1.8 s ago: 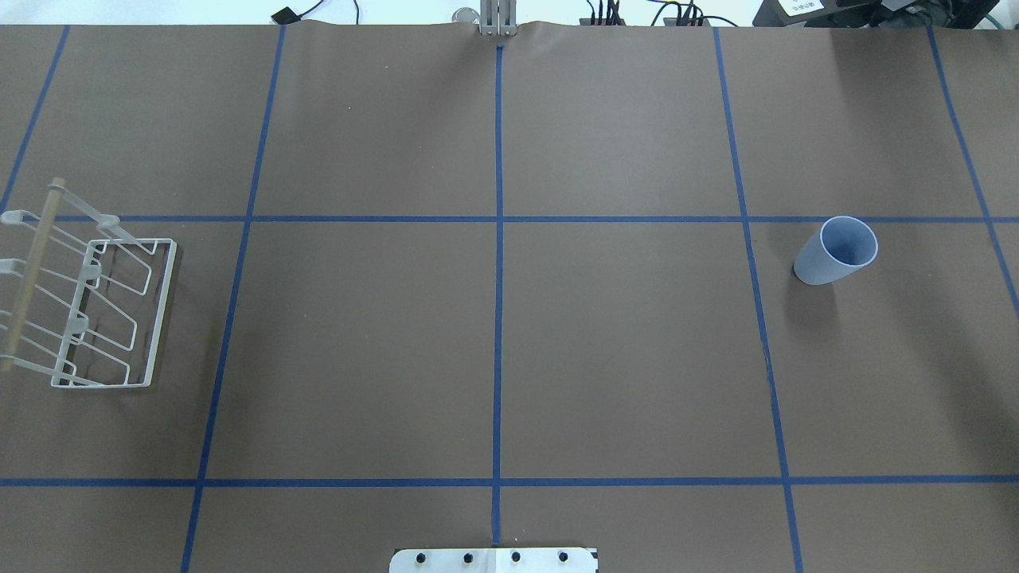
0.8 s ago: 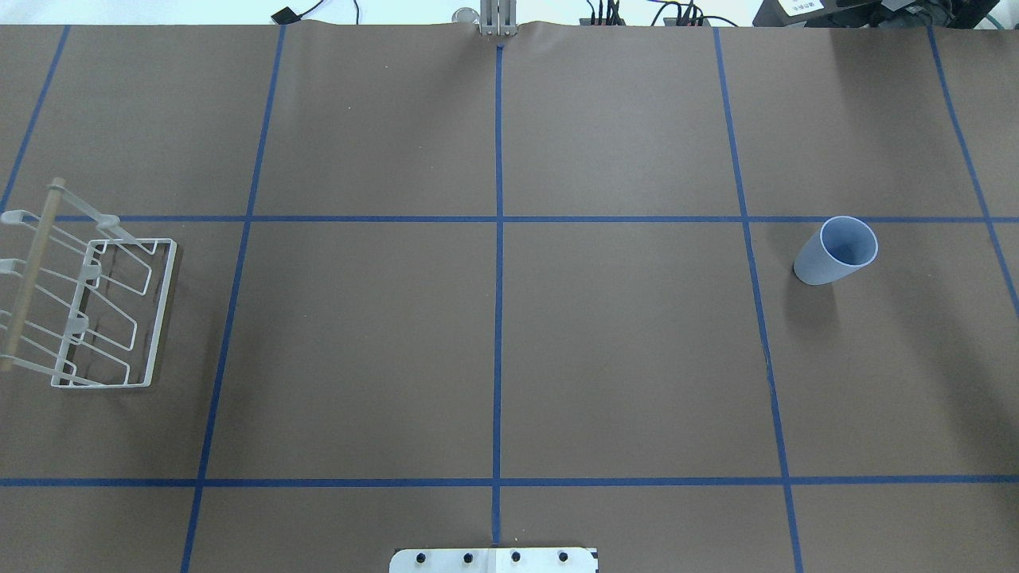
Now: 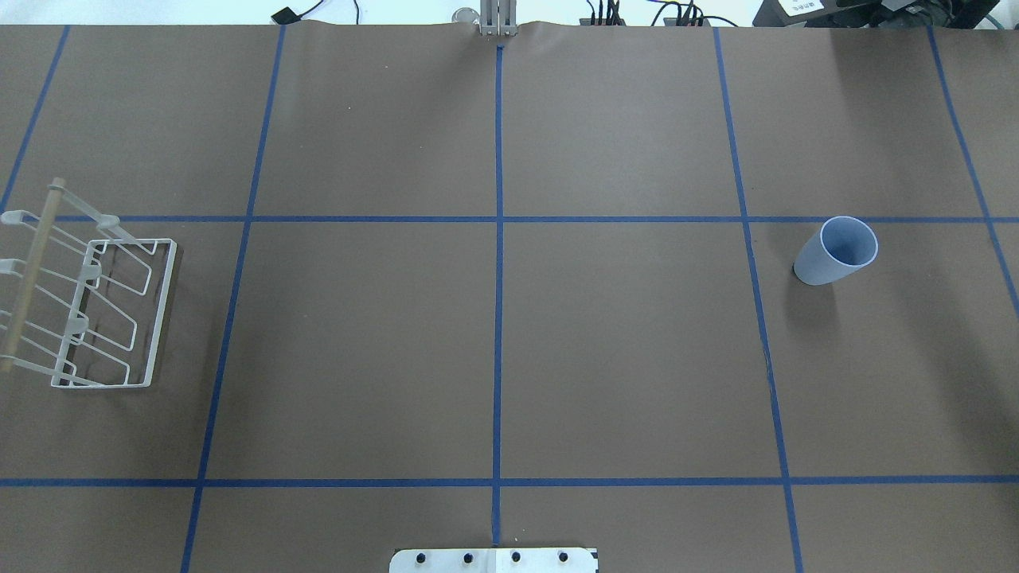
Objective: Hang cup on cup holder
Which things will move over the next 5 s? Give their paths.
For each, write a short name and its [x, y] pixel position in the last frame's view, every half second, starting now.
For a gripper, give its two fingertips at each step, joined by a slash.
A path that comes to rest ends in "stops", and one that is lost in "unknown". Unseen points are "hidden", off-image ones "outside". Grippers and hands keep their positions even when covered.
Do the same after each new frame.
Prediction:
light blue cup: [834, 251] [834, 251] [834, 251] [834, 251] [834, 251] [834, 251] [832, 249] [823, 235] [797, 211] [743, 177] [690, 178]
robot's left gripper: outside outside outside outside outside outside outside outside outside outside/[5, 152] [115, 140]/[162, 114]
robot's right gripper: outside outside [981, 208]/outside [927, 225]/[987, 215] [894, 227]/[955, 222] [888, 238]/[947, 232] [899, 241]/[922, 239] [900, 227]/[903, 227] [883, 206]/[886, 206] [819, 170]/[822, 171] [757, 178]/[760, 180]

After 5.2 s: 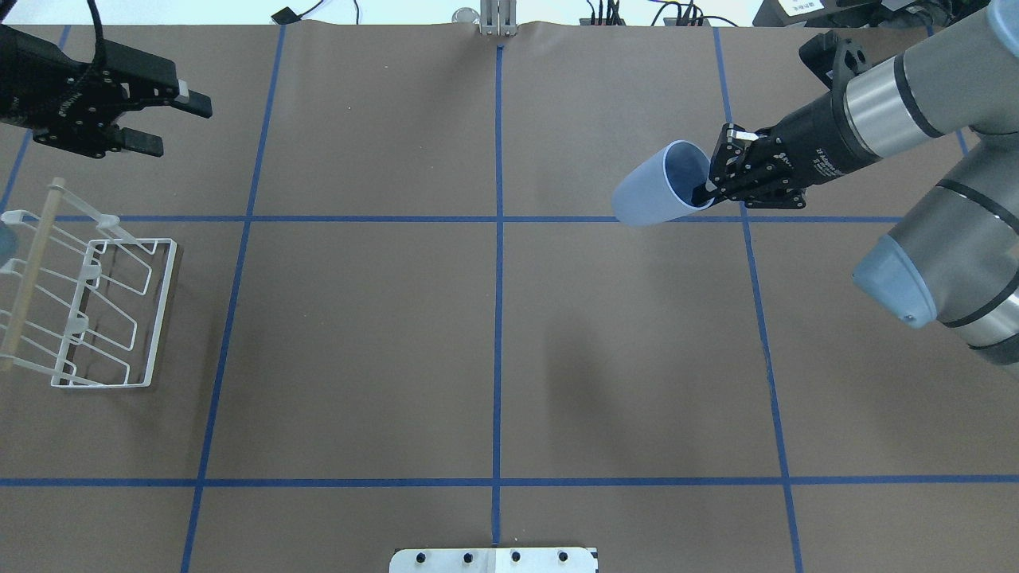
light blue cup: [661, 185] [643, 179] [623, 179] [580, 165] [546, 158] [523, 159] [508, 169] [499, 196] [491, 211] [489, 213] [481, 220]
robot's left gripper: [164, 145]/[207, 111] [265, 162]/[294, 109] [346, 184]/[370, 124] [391, 182]/[413, 115] [415, 192]/[419, 113] [420, 206]/[418, 122] [436, 222]/[432, 134] [441, 228]/[434, 134] [447, 246]/[440, 152] [451, 260]/[444, 166] [459, 271]/[450, 179]
robot's right gripper: [730, 187]/[733, 189] [708, 184]/[711, 186] [687, 187]/[689, 191] [644, 176]/[646, 180] [601, 178]/[601, 183] [571, 177]/[571, 182] [552, 196]/[553, 200] [548, 220]/[549, 225] [539, 234]/[540, 239] [536, 237]/[536, 242] [527, 245]/[527, 249]

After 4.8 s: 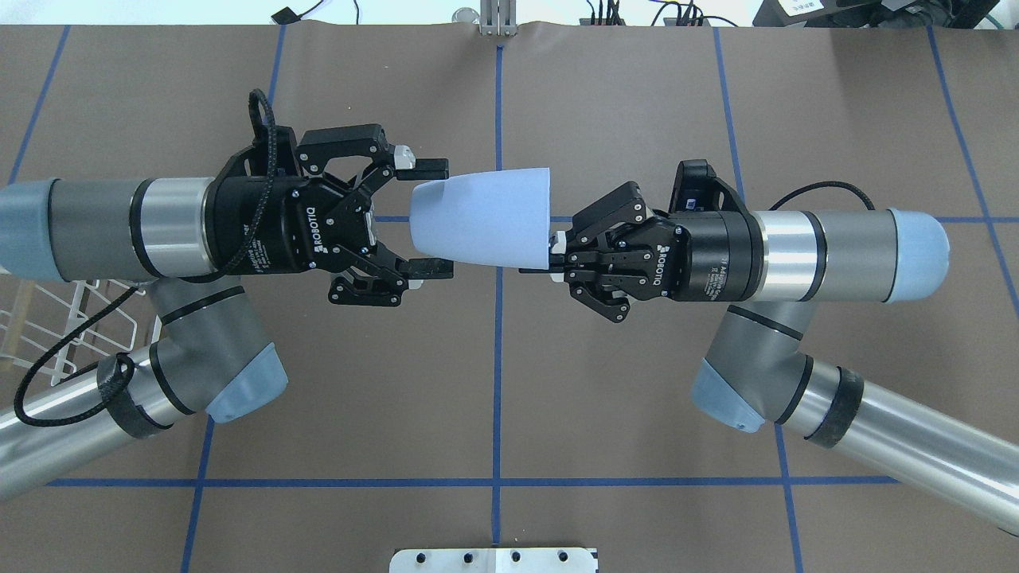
light blue cup: [482, 218] [478, 223] [474, 228] [456, 208] [373, 123] [247, 80] [128, 60] [86, 86] [62, 121] [78, 170] [82, 182]
robot's left gripper: [455, 268]/[447, 175] [463, 275]/[454, 185] [465, 271]/[457, 197] [451, 261]/[440, 187] [383, 167]/[380, 104] [215, 73]/[230, 26] [114, 66]/[145, 39] [49, 77]/[96, 62] [38, 109]/[90, 99] [57, 162]/[109, 153] [61, 176]/[113, 168]
robot's right gripper: [531, 242]/[531, 246] [523, 248]/[523, 253] [523, 246]/[524, 256] [591, 198]/[584, 268] [675, 141]/[667, 196] [740, 134]/[754, 161] [877, 134]/[908, 138] [958, 155]/[1000, 146] [1006, 168]/outside outside outside

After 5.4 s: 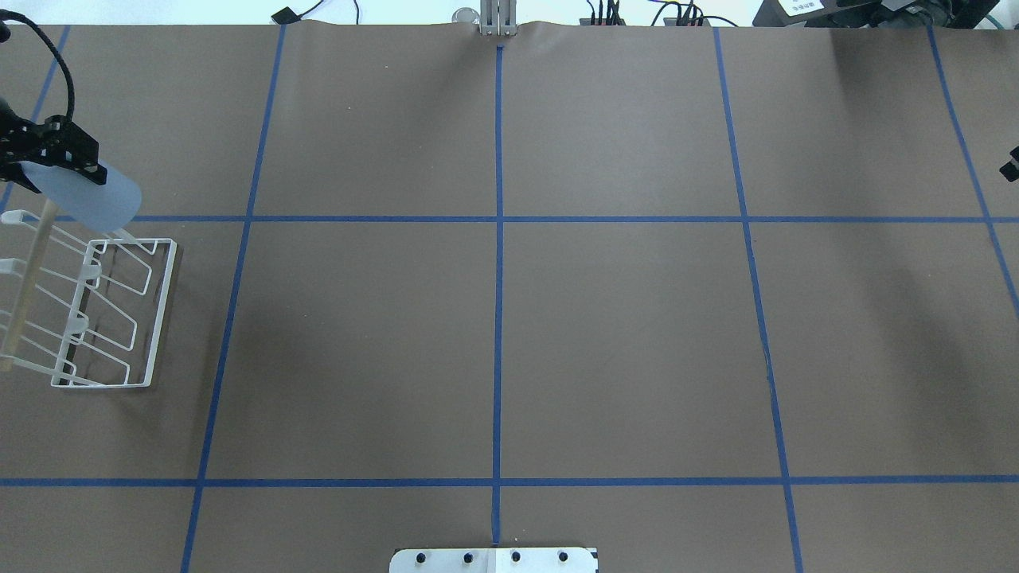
light blue cup: [86, 191] [96, 210] [106, 229] [110, 237] [123, 241] [135, 245] stops
robot's left gripper: [65, 183]/[116, 176] [74, 196]/[127, 191] [87, 215]/[138, 211] [94, 226]/[146, 223] [84, 224]/[151, 221] [64, 201]/[130, 202] outside outside outside outside outside

